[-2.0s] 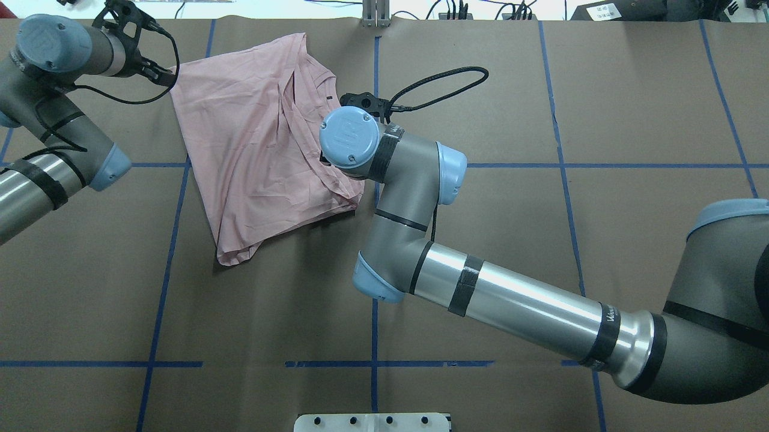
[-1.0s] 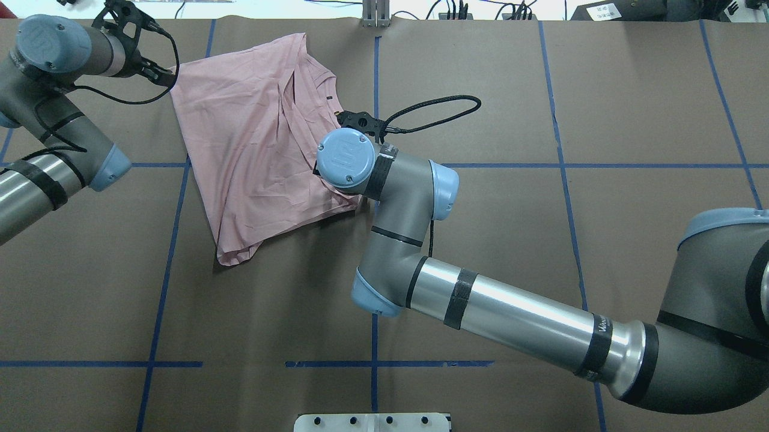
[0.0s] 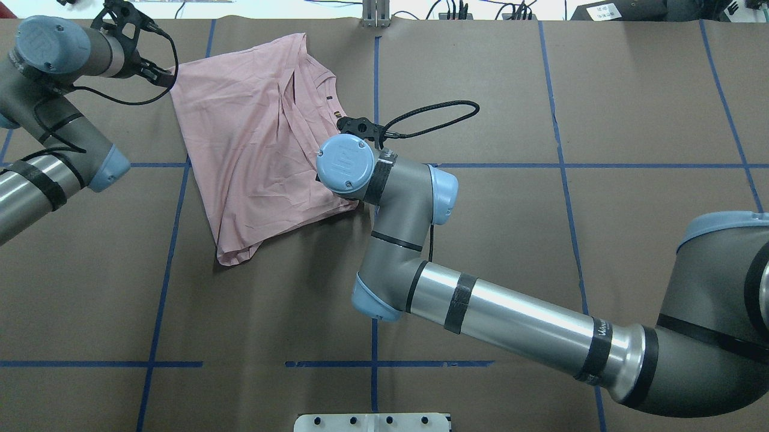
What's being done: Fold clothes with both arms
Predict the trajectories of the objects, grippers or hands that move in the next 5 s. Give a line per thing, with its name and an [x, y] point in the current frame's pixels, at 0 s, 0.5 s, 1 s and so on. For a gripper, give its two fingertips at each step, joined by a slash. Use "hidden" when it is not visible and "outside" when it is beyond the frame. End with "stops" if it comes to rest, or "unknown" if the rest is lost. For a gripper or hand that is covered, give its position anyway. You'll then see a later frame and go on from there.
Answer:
pink shirt: [261, 146] [266, 149] [302, 168] [336, 203] [350, 225] [352, 228] stops
robot's left gripper: [131, 53]/[168, 76] [131, 53]/[168, 76] [132, 53]/[169, 76] [142, 56]/[178, 80] [154, 65]/[190, 87] [162, 71]/[197, 92] [159, 75]/[194, 96] [155, 77]/[190, 98] stops
robot's right gripper: [347, 186]/[361, 189] [354, 186]/[356, 186] [398, 197]/[399, 197] [422, 258]/[424, 258] [421, 301]/[423, 301] [419, 304]/[448, 305] [398, 300]/[437, 290] [396, 309]/[423, 295] [406, 317]/[427, 305] [417, 307]/[417, 307] [434, 306]/[434, 306]

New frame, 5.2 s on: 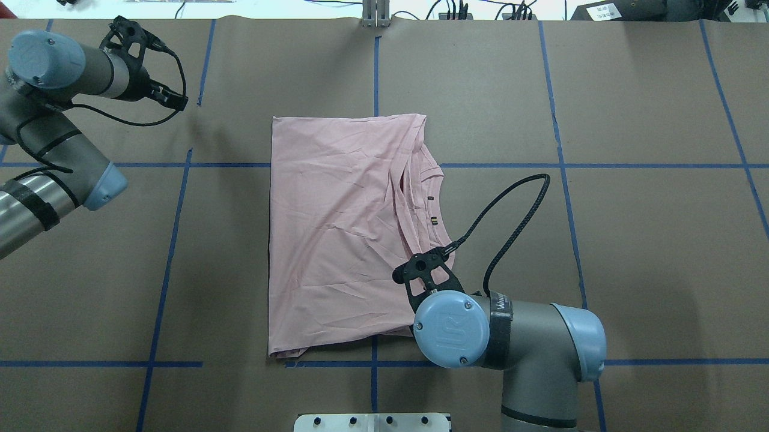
robot's left gripper: [150, 81]/[185, 102] [150, 81]/[186, 102] [159, 85]/[195, 103] [191, 130]/[231, 139] [232, 247]/[275, 242] [255, 317]/[290, 308] [266, 341]/[296, 335] [270, 346]/[297, 341] [270, 348]/[296, 343] [276, 347]/[291, 344] [283, 346]/[284, 346]
robot's right gripper: [446, 314]/[446, 314] [453, 331]/[455, 330] [431, 317]/[474, 306] [460, 270]/[509, 267] [471, 243]/[519, 257] [471, 239]/[519, 255] stops

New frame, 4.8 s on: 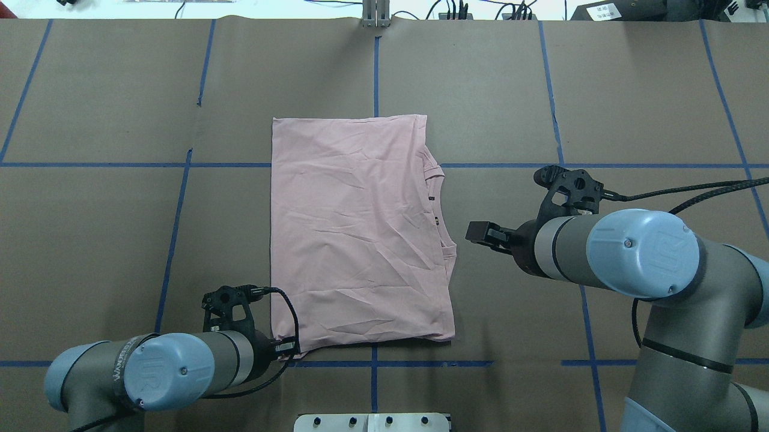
robot's right gripper: [475, 237]/[523, 253] [467, 245]/[513, 264] [425, 268]/[461, 289] [417, 287]/[447, 308] [412, 305]/[441, 327] [413, 313]/[440, 333] [414, 317]/[439, 336] [416, 319]/[438, 335] [426, 324]/[429, 326] [425, 322]/[426, 323] [422, 319]/[423, 320]

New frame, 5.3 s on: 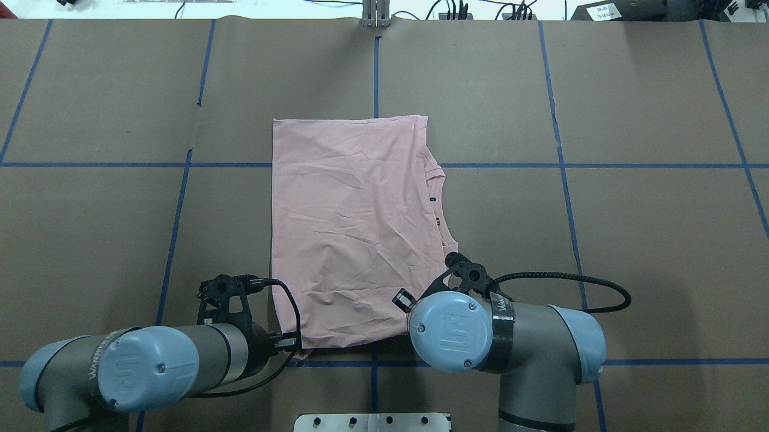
pink shirt: [357, 234] [361, 258] [364, 281] [361, 262] [359, 252] [353, 226] stops
robot's left gripper: [287, 339]/[288, 339] [284, 347]/[284, 347] [280, 350]/[281, 350] [284, 292]/[284, 292] [272, 243]/[272, 243] [247, 154]/[252, 155] [209, 117]/[250, 128] [187, 123]/[233, 138] [58, 98]/[102, 127] outside outside
robot's right gripper: [423, 318]/[424, 319] [437, 322]/[438, 323] [449, 328]/[450, 329] [431, 290]/[432, 291] [413, 233]/[414, 234] [406, 155]/[417, 161] [396, 121]/[433, 138] [450, 124]/[495, 133] [616, 119]/[667, 111] outside outside

